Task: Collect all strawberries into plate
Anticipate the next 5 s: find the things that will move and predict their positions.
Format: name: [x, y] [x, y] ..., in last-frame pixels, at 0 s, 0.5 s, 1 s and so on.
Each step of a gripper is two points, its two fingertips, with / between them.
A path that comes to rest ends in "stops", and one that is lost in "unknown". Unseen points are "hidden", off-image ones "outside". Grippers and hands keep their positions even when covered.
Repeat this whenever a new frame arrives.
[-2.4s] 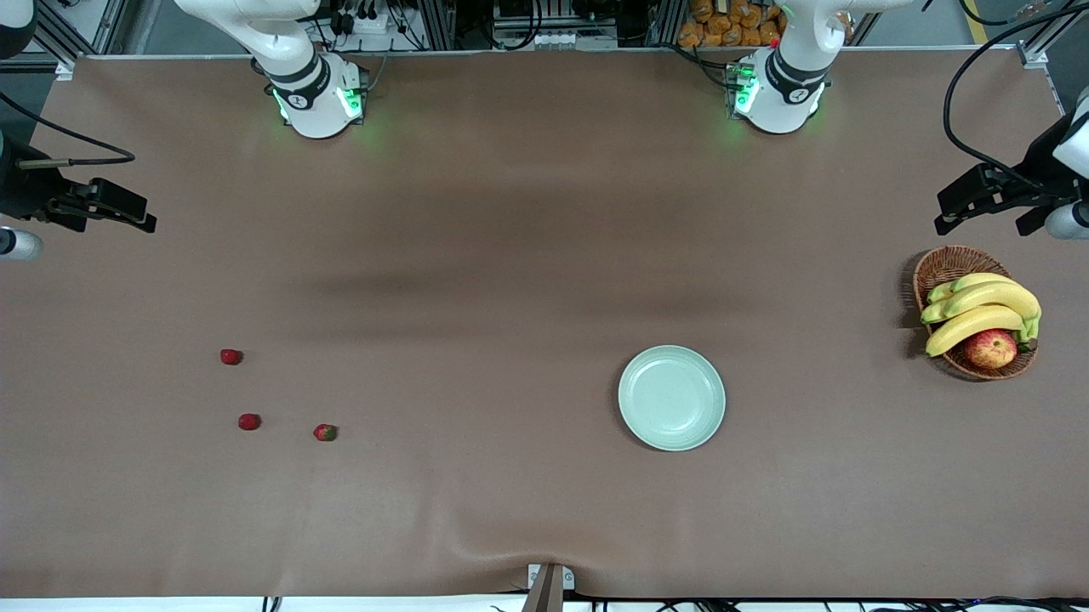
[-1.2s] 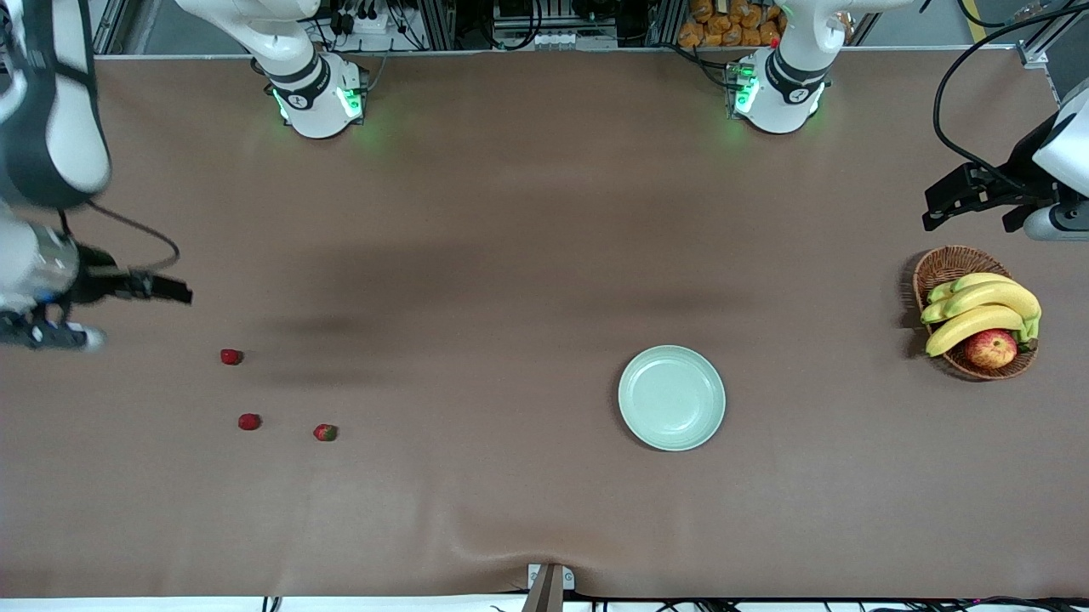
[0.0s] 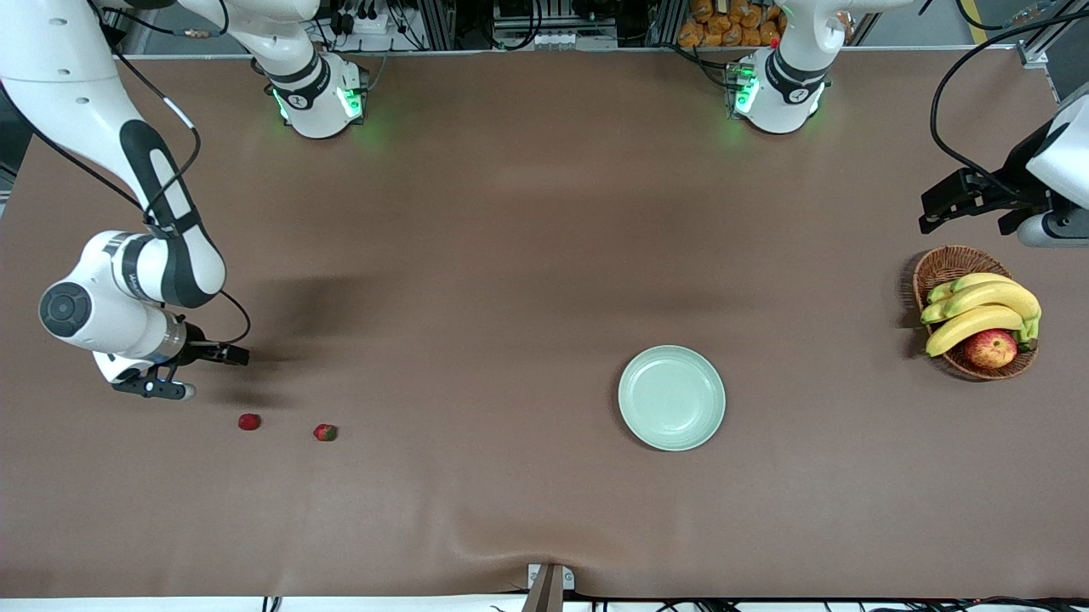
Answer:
robot's left gripper: [925, 228]/[997, 229] [924, 229]/[997, 229] [925, 230]/[998, 229] [925, 230]/[998, 229] [924, 231]/[997, 230] [920, 233]/[992, 233] [917, 236]/[988, 236] [889, 247]/[954, 249] [841, 267]/[901, 272] [756, 299]/[814, 303] [664, 333]/[719, 337]
robot's right gripper: [199, 353]/[242, 360] [200, 354]/[241, 360] [200, 354]/[240, 359] [218, 357]/[232, 359] [265, 352]/[279, 354] [379, 342]/[392, 347] [496, 331]/[509, 337] [546, 337]/[558, 343] [542, 344]/[571, 358] [449, 363]/[490, 383] [315, 408]/[361, 424]

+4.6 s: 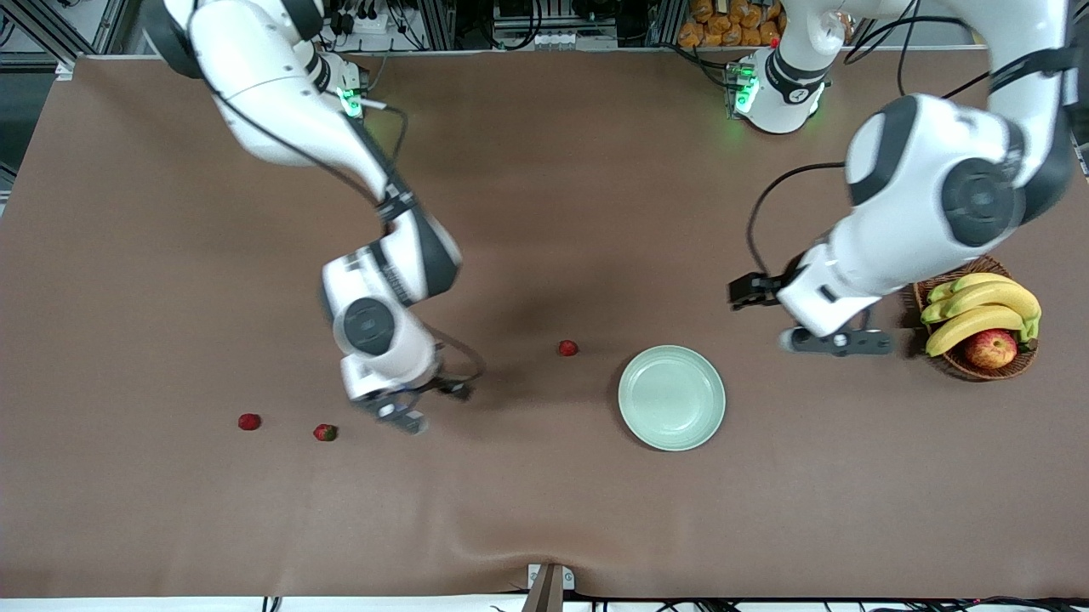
robot's left gripper: [735, 306]/[793, 308] [643, 336]/[697, 341] [589, 344]/[638, 350] [552, 344]/[598, 352] [545, 343]/[580, 350] [550, 345]/[582, 352] [553, 345]/[582, 352] [560, 348]/[574, 351] [563, 354]/[578, 357] [632, 391]/[647, 394] [662, 410]/[679, 414]
robot's right gripper: [415, 374]/[457, 394] [299, 414]/[345, 430] [300, 425]/[342, 440] [299, 429]/[340, 443] [300, 430]/[341, 444] [310, 433]/[339, 444] [317, 437]/[332, 442] [318, 428]/[333, 434] [319, 415]/[335, 420] [339, 397]/[355, 402] [436, 388]/[451, 394]

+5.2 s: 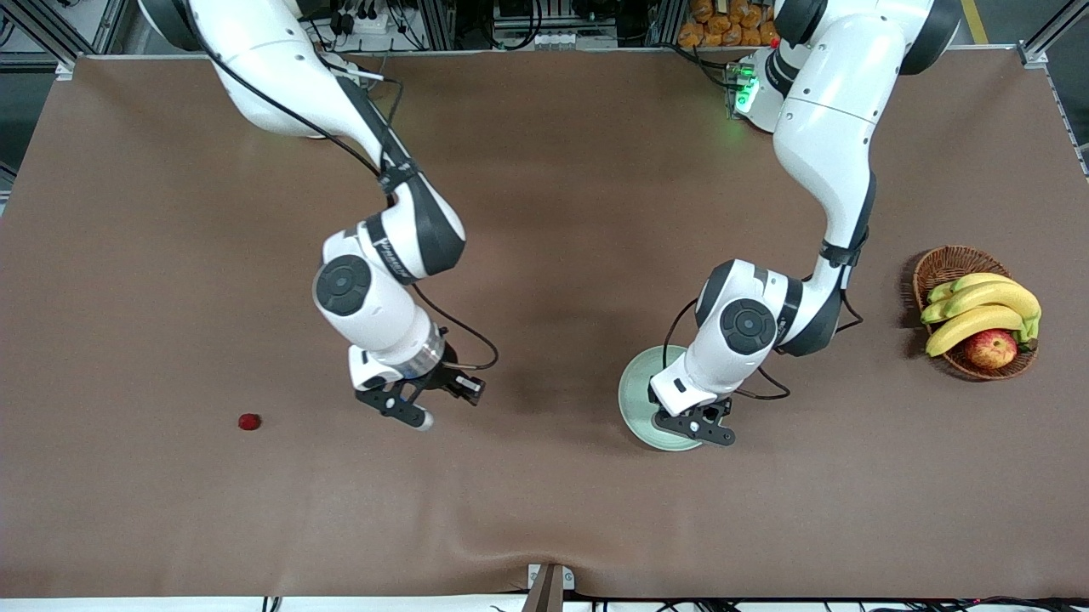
robot's left gripper: [661, 410]/[688, 417] [650, 406]/[697, 419] [644, 404]/[691, 415] [614, 391]/[661, 400] [601, 384]/[648, 393] [562, 377]/[607, 389] [540, 381]/[583, 395] [537, 392]/[576, 409] [538, 402]/[571, 418] [536, 401]/[565, 416] [543, 405]/[560, 414]
robot's right gripper: [461, 394]/[475, 401] [522, 403]/[535, 409] [544, 404]/[558, 409] [538, 404]/[568, 414] [449, 427]/[491, 442] [293, 426]/[338, 440] [209, 418]/[256, 427] [219, 415]/[263, 422] [222, 422]/[264, 432] [224, 422]/[266, 431] [238, 425]/[260, 430]

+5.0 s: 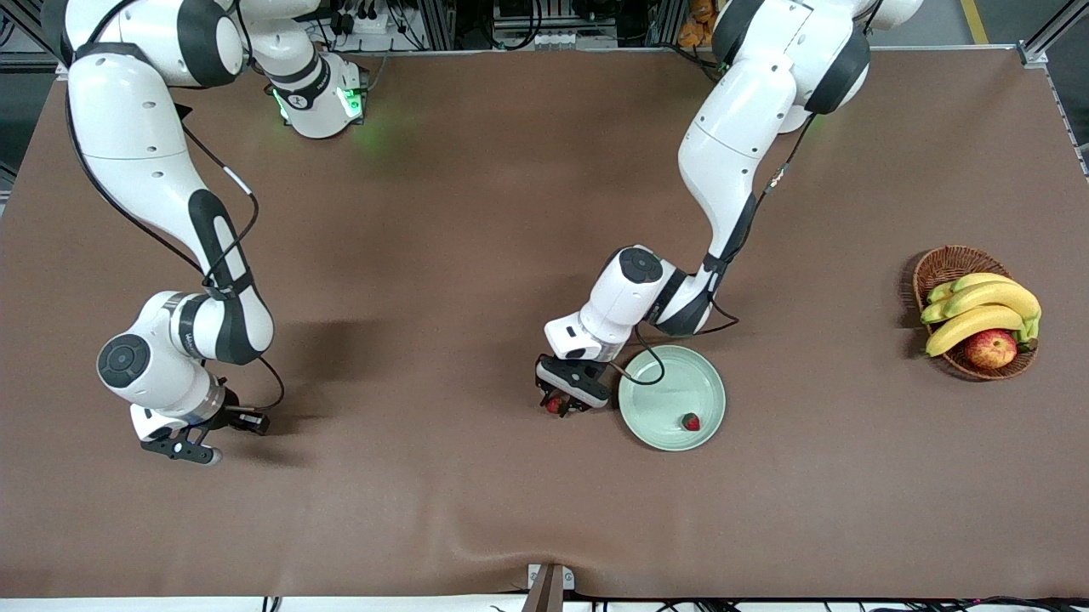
red strawberry: [556, 406] [562, 413] [567, 415] hidden hidden hidden [647, 411] stops
robot's left gripper: [543, 405]/[560, 414] [550, 414]/[565, 422] [567, 413]/[583, 421] [629, 414]/[646, 421] [638, 409]/[665, 420] [642, 400]/[689, 417] [635, 396]/[683, 412] [613, 388]/[660, 403] [596, 381]/[643, 394] [584, 373]/[630, 382] [562, 352]/[606, 364]
robot's right gripper: [238, 425]/[260, 430] [244, 422]/[259, 425] [265, 401]/[280, 404] [363, 380]/[377, 386] [470, 355]/[485, 362] [538, 362]/[552, 369] [575, 356]/[588, 362] [551, 368]/[582, 380] [442, 388]/[487, 402] [294, 379]/[344, 384] [148, 318]/[204, 318]

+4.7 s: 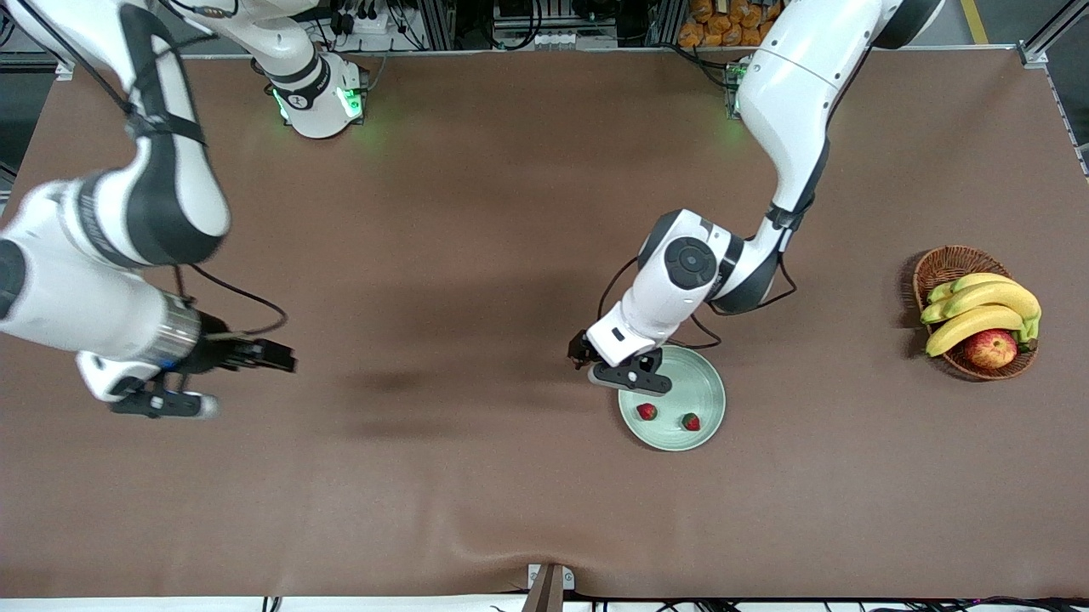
robot's left gripper: [578, 367]/[624, 376] [563, 351]/[603, 363] [565, 348]/[595, 359] [571, 351]/[594, 360] [569, 353]/[593, 363] [568, 359]/[587, 368] [572, 363]/[586, 369] [614, 363]/[629, 368] [666, 379]/[682, 385] [657, 375]/[698, 389] [678, 401]/[730, 413]
robot's right gripper: [238, 364]/[290, 365] [110, 295]/[170, 293] [64, 250]/[127, 246] [66, 246]/[131, 242] [55, 236]/[125, 232] [45, 229]/[113, 232] [45, 231]/[112, 236] [38, 233]/[105, 239] stops

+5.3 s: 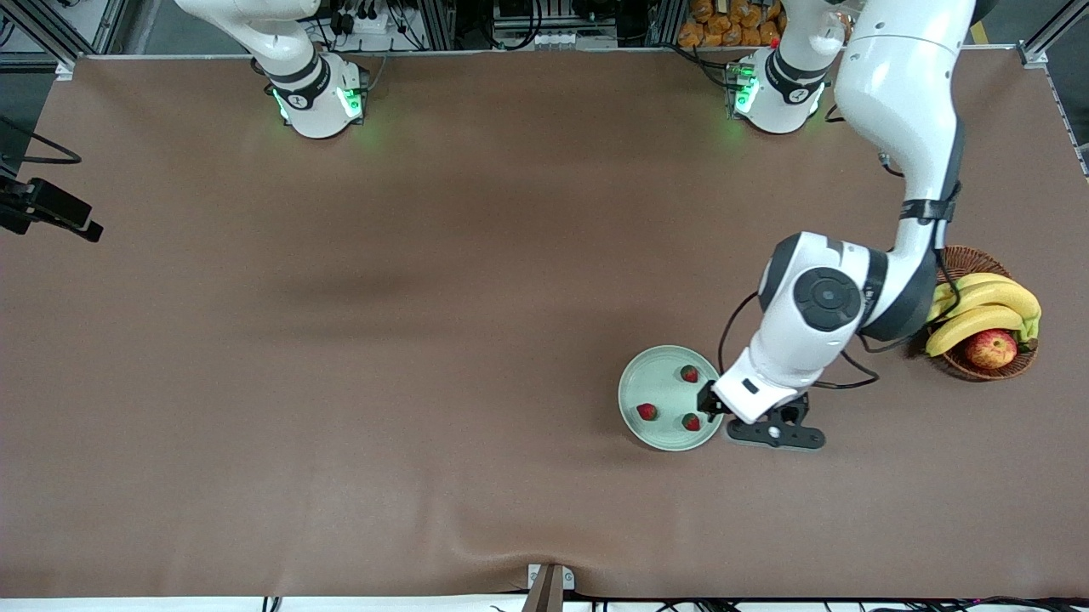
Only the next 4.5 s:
robot's left gripper: [710, 418]/[765, 425] [776, 436]/[834, 437] [830, 422]/[892, 422] [853, 360]/[921, 358] [881, 263]/[955, 258] [905, 251]/[981, 245] [918, 260]/[991, 252] [965, 260]/[1039, 253] [956, 259]/[1030, 254] [953, 259]/[1027, 254]
robot's right gripper: [32, 229]/[99, 236] [29, 227]/[95, 235] [31, 226]/[98, 234] [33, 224]/[101, 229] [30, 223]/[99, 226] [22, 221]/[92, 225] [19, 219]/[89, 223] [16, 219]/[86, 223] [13, 218]/[83, 222] [6, 217]/[76, 222]

